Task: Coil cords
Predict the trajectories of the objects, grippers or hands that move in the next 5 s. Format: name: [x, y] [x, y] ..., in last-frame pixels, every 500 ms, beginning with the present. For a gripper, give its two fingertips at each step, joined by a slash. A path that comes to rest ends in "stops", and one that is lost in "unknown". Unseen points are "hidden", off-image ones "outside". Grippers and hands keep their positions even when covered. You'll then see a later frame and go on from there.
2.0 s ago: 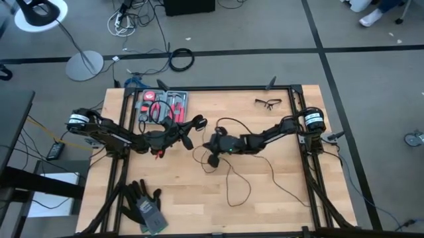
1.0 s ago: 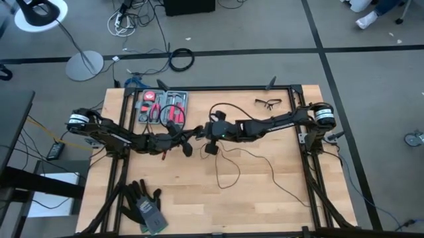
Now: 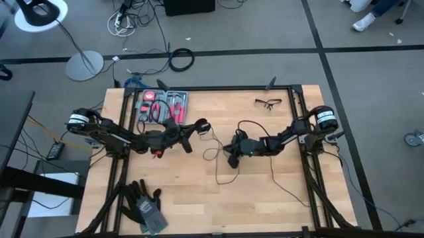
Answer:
black computer mouse: [203, 126] [202, 123] [202, 121] [202, 120] [203, 118] [204, 116] [200, 112] [193, 106] [189, 106] [192, 111] [195, 114]
thin black cord: [232, 157] [231, 154] [230, 152] stops
robot's left gripper: [197, 125]/[197, 125] [195, 120]/[195, 120] [196, 119]/[196, 119] [195, 116]/[195, 116] [196, 117]/[196, 117] [197, 115]/[197, 115] [195, 111]/[195, 111] [176, 97]/[176, 97] [182, 105]/[182, 105] [185, 110]/[185, 110] [189, 113]/[189, 113]
robot's right gripper: [223, 149]/[224, 147] [224, 149]/[224, 149] [223, 135]/[223, 135] [223, 145]/[224, 141] [215, 129]/[216, 124] [206, 130]/[207, 126] [209, 132]/[209, 132] [221, 153]/[222, 152] [227, 154]/[227, 154] [217, 133]/[218, 131] [202, 126]/[204, 121]

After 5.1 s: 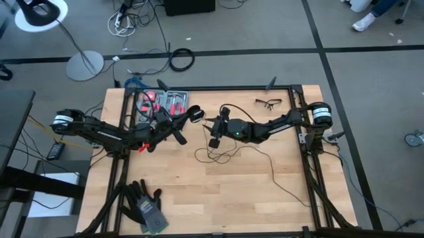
black computer mouse: [196, 114] [196, 112] [197, 113] [198, 119] [199, 125] [200, 127] [201, 123] [201, 122] [198, 122] [198, 122] [192, 124]
robot's left gripper: [189, 113]/[189, 113] [189, 111]/[189, 111] [190, 112]/[190, 112] [192, 116]/[192, 116] [193, 124]/[193, 124] [195, 126]/[195, 126] [196, 121]/[196, 121] [196, 120]/[196, 120] [195, 116]/[195, 116] [195, 116]/[195, 116] [188, 117]/[188, 117]
robot's right gripper: [203, 124]/[205, 119] [203, 121]/[205, 117] [201, 125]/[201, 125] [188, 140]/[188, 140] [198, 133]/[198, 133] [201, 131]/[201, 131] [199, 136]/[199, 136] [196, 140]/[196, 140] [196, 145]/[196, 145] [198, 144]/[198, 144] [204, 151]/[204, 148]

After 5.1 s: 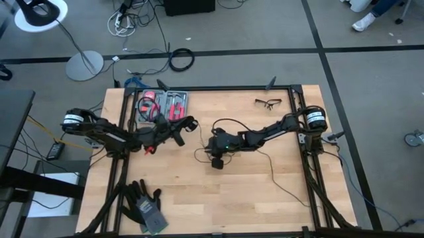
black computer mouse: [190, 124] [189, 126] [191, 127] [190, 121] [190, 118] [192, 117] [195, 118] [196, 117] [195, 115] stops
robot's right gripper: [205, 152]/[206, 149] [215, 148]/[215, 146] [217, 138]/[217, 136] [201, 121]/[201, 119] [197, 122]/[197, 120] [199, 119]/[199, 119] [203, 114]/[203, 114] [202, 115]/[202, 114] [216, 112]/[216, 108] [221, 131]/[222, 129] [210, 127]/[211, 124]

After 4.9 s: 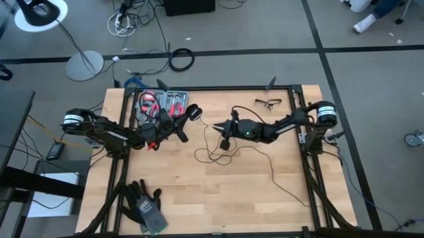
robot's right gripper: [213, 127]/[214, 125] [206, 126]/[206, 125] [193, 130]/[193, 130] [196, 122]/[196, 122] [207, 116]/[207, 116] [210, 127]/[210, 126] [217, 129]/[218, 127] [205, 131]/[207, 127] [201, 130]/[203, 126] [194, 136]/[194, 136] [191, 131]/[191, 131]

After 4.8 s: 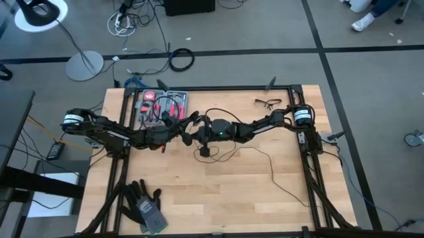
black computer mouse: [197, 119] [197, 119] [198, 118] [198, 117] [197, 113] [197, 112] [197, 111] [190, 104] [183, 98] [186, 102] [188, 106]
thin black cord: [227, 151] [228, 150] [230, 150] [232, 149] [234, 148] [234, 148] [234, 148] [236, 148] stops
robot's left gripper: [191, 118]/[191, 118] [191, 123]/[191, 123] [194, 121]/[194, 121] [193, 116]/[193, 116] [192, 112]/[192, 112] [192, 112]/[192, 112] [191, 112]/[191, 112] [183, 103]/[183, 103] [175, 98]/[175, 98] [180, 103]/[180, 103] [183, 107]/[183, 107]
robot's right gripper: [189, 136]/[189, 136] [198, 121]/[198, 121] [208, 123]/[208, 122] [213, 131]/[214, 129] [217, 130]/[217, 128] [215, 121]/[217, 117] [213, 123]/[214, 120] [225, 126]/[225, 126] [245, 130]/[245, 129] [240, 129]/[242, 127] [217, 120]/[219, 117]

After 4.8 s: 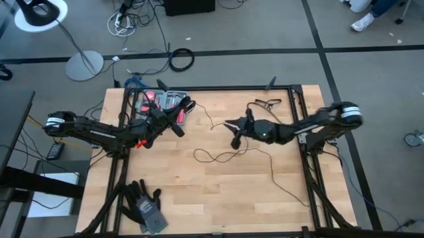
black computer mouse: [188, 105] [189, 106] [189, 107] [189, 107] [189, 107] [189, 107] [189, 107] [189, 108] [190, 107] [196, 110] [204, 114]
robot's left gripper: [182, 105]/[182, 105] [183, 107]/[183, 107] [183, 107]/[183, 107] [183, 107]/[183, 107] [183, 107]/[183, 107] [183, 107]/[183, 107] [182, 107]/[182, 107] [183, 108]/[183, 108] [183, 107]/[183, 107] [185, 110]/[185, 110] [195, 119]/[195, 119]
robot's right gripper: [224, 124]/[225, 121] [207, 115]/[209, 111] [202, 111]/[204, 108] [202, 112]/[204, 110] [204, 115]/[205, 115] [200, 122]/[200, 121] [205, 114]/[206, 113] [205, 114]/[208, 109] [205, 114]/[207, 110] [208, 115]/[208, 115] [217, 126]/[217, 126]

